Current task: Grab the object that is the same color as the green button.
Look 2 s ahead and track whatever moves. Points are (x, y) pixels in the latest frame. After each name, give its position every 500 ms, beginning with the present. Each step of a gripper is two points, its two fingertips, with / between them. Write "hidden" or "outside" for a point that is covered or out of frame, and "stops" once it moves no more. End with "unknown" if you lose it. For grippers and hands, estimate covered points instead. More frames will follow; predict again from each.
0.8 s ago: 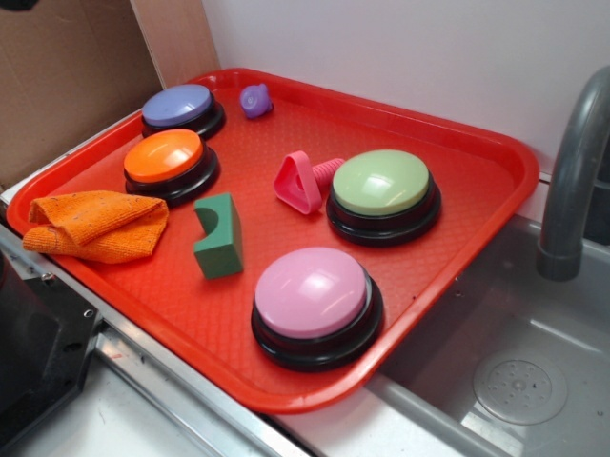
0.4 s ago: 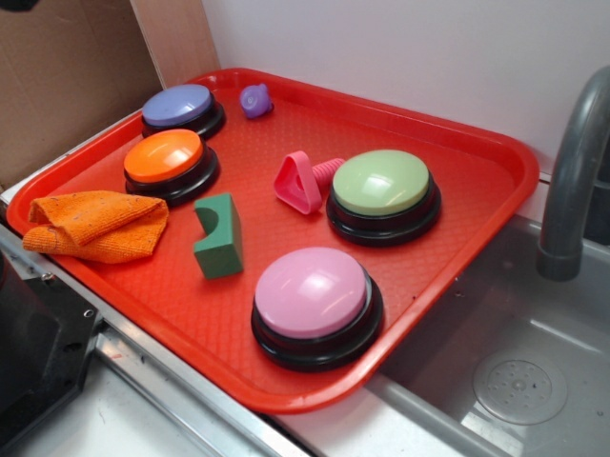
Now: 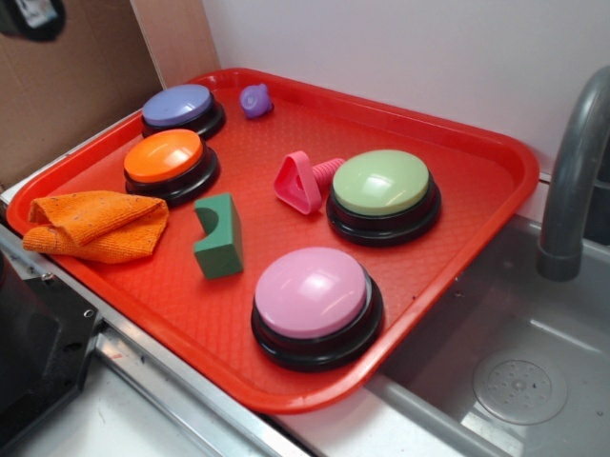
robot's right gripper: outside/(43, 27) (52, 103)/(120, 97) (144, 175)/(221, 167) (173, 233)/(249, 220) (188, 250)/(252, 238)

